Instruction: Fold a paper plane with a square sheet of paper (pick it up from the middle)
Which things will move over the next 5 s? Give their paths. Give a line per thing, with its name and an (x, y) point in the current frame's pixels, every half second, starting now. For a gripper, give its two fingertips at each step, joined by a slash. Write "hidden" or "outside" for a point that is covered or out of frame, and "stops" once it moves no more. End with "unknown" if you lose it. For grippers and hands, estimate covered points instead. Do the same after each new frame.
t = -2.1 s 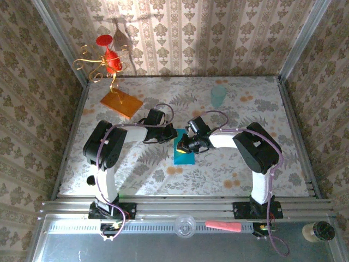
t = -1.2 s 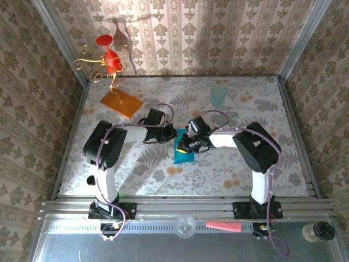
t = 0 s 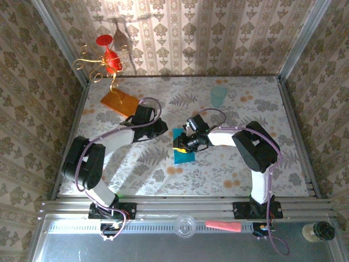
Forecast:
robot's left gripper: (165, 129)/(167, 128) (170, 141)/(170, 141) (175, 145)/(176, 145) (175, 146)/(176, 146) (175, 148)/(175, 148) (175, 147)/(176, 147) (175, 147)/(176, 147) (175, 147)/(176, 147) (175, 147)/(176, 147) (179, 148)/(179, 148) (180, 156)/(181, 156)
robot's right gripper: (175, 147)/(179, 149) (177, 148)/(179, 149) (179, 148)/(179, 149) (179, 148)/(179, 149) (179, 148)/(179, 149) (179, 148)/(180, 148) (181, 147)/(181, 147) (183, 145)/(184, 145) (184, 148)/(184, 148) stops

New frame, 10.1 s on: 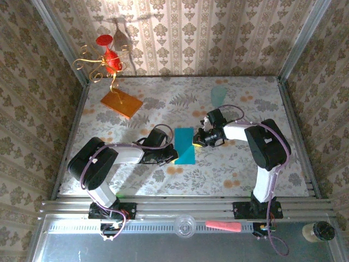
robot's left gripper: (177, 159)/(177, 158) (177, 158)/(177, 158) (177, 158)/(177, 158) (181, 154)/(181, 154) (185, 155)/(185, 155) (175, 164)/(175, 164) (178, 147)/(178, 147) stops
robot's right gripper: (194, 143)/(195, 143) (194, 139)/(194, 139) (187, 148)/(187, 148) (187, 148)/(187, 148) (187, 148)/(187, 148) (187, 148)/(188, 148) (186, 144)/(188, 144) (193, 145)/(197, 147) (190, 146)/(194, 148) (189, 148)/(193, 150) (186, 147)/(190, 149)

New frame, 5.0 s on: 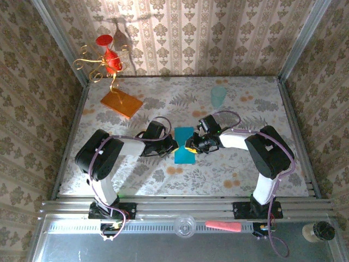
teal sheet of paper: (184, 145) (184, 145) (184, 145) (184, 145) (183, 145) (183, 145) (184, 145) (183, 135) (182, 125) (177, 118) (177, 115)
robot's left gripper: (178, 147)/(178, 147) (177, 147)/(178, 147) (176, 146)/(177, 146) (175, 149)/(176, 149) (175, 149)/(176, 149) (175, 149)/(175, 148) (175, 149)/(175, 148) (174, 149)/(174, 148) (160, 135)/(169, 128) (167, 127)/(176, 122) (172, 123)/(176, 121)
robot's right gripper: (186, 147)/(190, 149) (187, 146)/(190, 149) (187, 147)/(190, 149) (187, 147)/(191, 150) (185, 146)/(188, 148) (185, 146)/(188, 148) (187, 146)/(189, 147) (186, 145)/(187, 146) (186, 127)/(187, 127) (182, 117)/(182, 118) (182, 115)/(183, 116)

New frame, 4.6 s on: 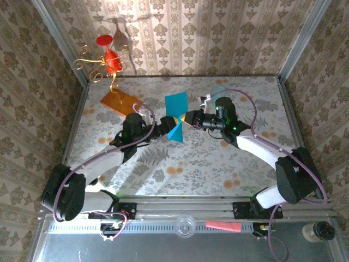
teal sheet of paper: (176, 116) (177, 115) (172, 118) (167, 121) (153, 124) (165, 141) stops
robot's left gripper: (169, 126)/(177, 121) (172, 122)/(175, 121) (171, 121)/(172, 120) (163, 125)/(163, 125) (152, 128)/(152, 128) (166, 140)/(168, 140) (153, 135)/(163, 133) (128, 144)/(145, 137) (131, 144)/(147, 137) stops
robot's right gripper: (181, 117)/(182, 117) (182, 115)/(183, 116) (183, 115)/(184, 116) (191, 118)/(197, 123) (209, 120)/(218, 125) (220, 122)/(229, 128) (199, 132)/(207, 134) (164, 147)/(167, 147) (171, 154)/(173, 153) (177, 149)/(182, 147) (166, 150)/(169, 149)

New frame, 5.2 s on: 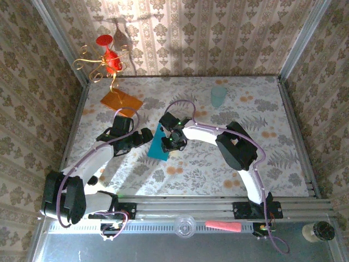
teal sheet of paper: (162, 141) (184, 146) (184, 146) (184, 145) (184, 145) (183, 143) (180, 141) (180, 142) (179, 141) stops
robot's left gripper: (134, 144)/(150, 136) (144, 149)/(159, 142) (166, 152)/(174, 147) (174, 151)/(179, 147) (176, 146)/(177, 145) (175, 143)/(175, 142) (172, 141)/(173, 141) (172, 142)/(172, 142) (172, 142)/(172, 142) (172, 143)/(172, 143) (164, 138)/(168, 135)
robot's right gripper: (167, 150)/(170, 149) (190, 153)/(193, 151) (191, 143)/(194, 144) (192, 145)/(195, 146) (191, 139)/(198, 141) (190, 139)/(203, 136) (177, 157)/(187, 146) (177, 161)/(184, 148) (180, 156)/(188, 146) (180, 155)/(184, 148) (179, 158)/(180, 156)

